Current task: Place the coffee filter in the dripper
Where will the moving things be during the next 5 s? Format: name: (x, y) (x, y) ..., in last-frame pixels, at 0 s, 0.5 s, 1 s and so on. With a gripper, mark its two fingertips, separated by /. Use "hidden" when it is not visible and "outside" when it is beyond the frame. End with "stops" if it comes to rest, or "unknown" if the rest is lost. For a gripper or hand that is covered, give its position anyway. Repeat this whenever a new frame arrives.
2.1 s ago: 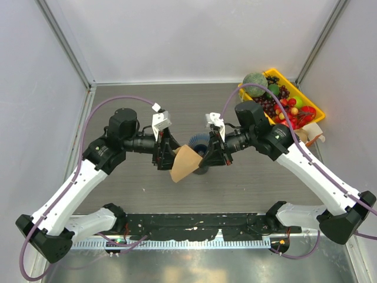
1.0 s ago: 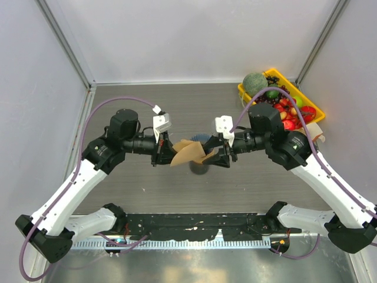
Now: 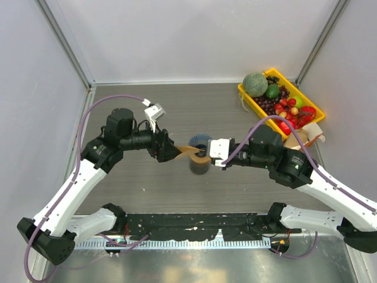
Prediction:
brown paper coffee filter: (188, 152) (187, 149) (185, 147) (182, 147) (179, 146) (178, 150) (180, 149) (179, 142) (176, 120) (175, 113) (175, 112)
robot's left gripper: (174, 143)/(183, 153) (183, 144)/(188, 149) (186, 145)/(189, 146) (188, 145)/(189, 146) (188, 146)/(189, 147) (189, 147)/(189, 147) (185, 151)/(187, 153) (183, 147)/(183, 148) (173, 116)/(173, 116) (169, 109)/(169, 109) (171, 108)/(171, 108)
robot's right gripper: (200, 150)/(200, 150) (198, 149)/(198, 148) (197, 147)/(197, 146) (194, 150)/(194, 149) (193, 151)/(193, 150) (191, 151)/(191, 151) (194, 151)/(194, 150) (197, 158)/(203, 135) (196, 117)/(215, 96) (179, 118)/(198, 96) (175, 112)/(196, 94)

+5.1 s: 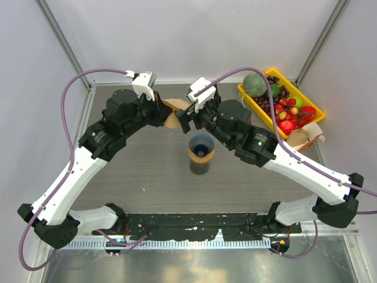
brown paper coffee filter: (176, 112) (177, 112) (178, 112) (179, 115) (180, 116) (180, 117) (185, 118) (196, 132) (202, 161) (200, 171) (199, 169)
robot's left gripper: (171, 109)/(171, 109) (173, 110)/(174, 110) (176, 111)/(176, 111) (175, 110)/(176, 110) (175, 112)/(176, 112) (176, 112)/(176, 112) (179, 114)/(180, 114) (167, 118)/(182, 135) (167, 140)/(169, 165) (183, 150)/(182, 171) (188, 160)/(187, 168)
robot's right gripper: (176, 111)/(196, 94) (181, 110)/(198, 97) (183, 108)/(188, 104) (179, 112)/(192, 101) (187, 107)/(193, 101) (182, 114)/(195, 101) (186, 111)/(188, 109) (194, 118)/(195, 117) (196, 154)/(196, 153) (190, 162)/(190, 162) (189, 163)/(189, 162)

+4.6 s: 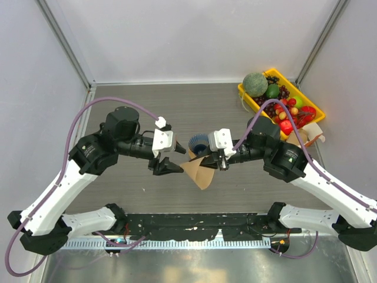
brown paper coffee filter: (200, 172) (199, 169) (196, 172) (195, 172) (195, 168) (195, 164) (193, 164) (194, 163) (195, 151) (196, 147) (196, 145)
robot's left gripper: (186, 153)/(184, 170) (187, 162)/(187, 167) (183, 167)/(183, 167) (184, 162)/(183, 172) (188, 161)/(186, 172) (187, 167)/(187, 167) (187, 165)/(186, 172) (188, 167)/(188, 167) (190, 159)/(190, 159) (192, 148)/(192, 154) (195, 142)/(195, 149)
robot's right gripper: (189, 163)/(189, 163) (189, 161)/(189, 161) (192, 164)/(192, 156) (198, 160)/(198, 159) (194, 161)/(194, 160) (197, 162)/(197, 156) (201, 159)/(201, 158) (202, 168)/(202, 152) (201, 171)/(200, 147) (195, 157)/(195, 156) (195, 159)/(195, 158)

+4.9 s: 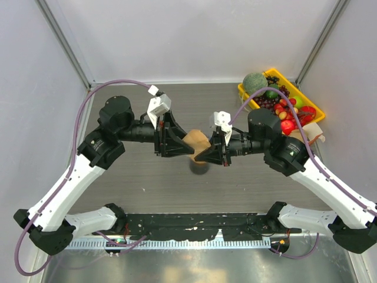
brown paper coffee filter: (197, 145) (193, 148) (194, 142) (197, 138) (198, 139) (198, 149) (198, 156) (198, 156) (199, 156) (194, 148) (193, 143)
robot's left gripper: (195, 143)/(195, 150) (196, 141)/(196, 141) (193, 132)/(193, 132) (192, 130)/(191, 142) (188, 143)/(188, 149) (186, 154)/(186, 155) (185, 161)/(185, 161) (186, 160)/(186, 160) (189, 149)/(188, 161) (175, 134)/(179, 161) (179, 129)/(183, 158)
robot's right gripper: (195, 158)/(195, 158) (195, 161)/(195, 160) (197, 166)/(198, 152) (199, 155)/(199, 155) (200, 158)/(200, 158) (207, 165)/(208, 143) (213, 152)/(216, 136) (204, 152)/(206, 142) (205, 153)/(205, 152) (202, 149)/(202, 148) (199, 146)/(199, 146)

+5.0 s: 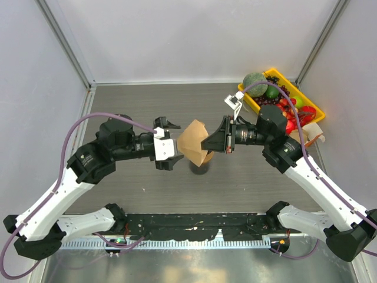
brown paper coffee filter: (193, 143) (194, 148) (195, 153) (195, 153) (194, 152) (196, 154) (196, 154) (194, 151) (192, 153) (193, 151) (192, 147)
robot's left gripper: (181, 128)/(184, 156) (183, 132)/(185, 154) (183, 134)/(185, 162) (185, 143)/(185, 159) (185, 151)/(185, 154) (185, 155)/(185, 155) (187, 155)/(187, 156) (183, 143)/(186, 163) (183, 150)/(184, 162) (183, 160)/(183, 160) (187, 156)/(187, 156)
robot's right gripper: (199, 146)/(199, 146) (199, 147)/(199, 147) (201, 151)/(201, 151) (200, 151)/(200, 151) (200, 152)/(200, 151) (210, 159)/(211, 134) (198, 167)/(198, 142) (199, 153)/(199, 152) (198, 163)/(198, 162) (201, 164)/(202, 145) (194, 163)/(194, 146)

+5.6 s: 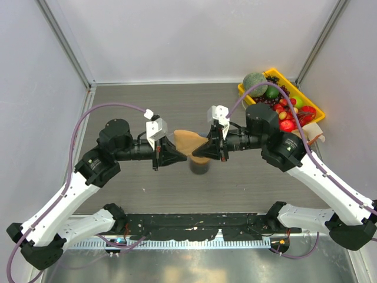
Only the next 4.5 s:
brown paper coffee filter: (190, 143) (192, 149) (195, 157) (196, 153) (200, 181) (199, 181) (200, 184) (201, 184) (202, 184) (200, 179)
robot's left gripper: (187, 156)/(187, 156) (182, 160)/(182, 160) (183, 162)/(183, 163) (184, 155)/(185, 175) (185, 150)/(184, 178) (188, 156)/(185, 183) (190, 163)/(186, 189) (191, 168)/(186, 192) (190, 171)/(186, 190) (189, 178)/(188, 186)
robot's right gripper: (194, 152)/(194, 151) (204, 163)/(205, 141) (201, 155)/(203, 141) (199, 146)/(199, 145) (200, 167)/(200, 166) stops

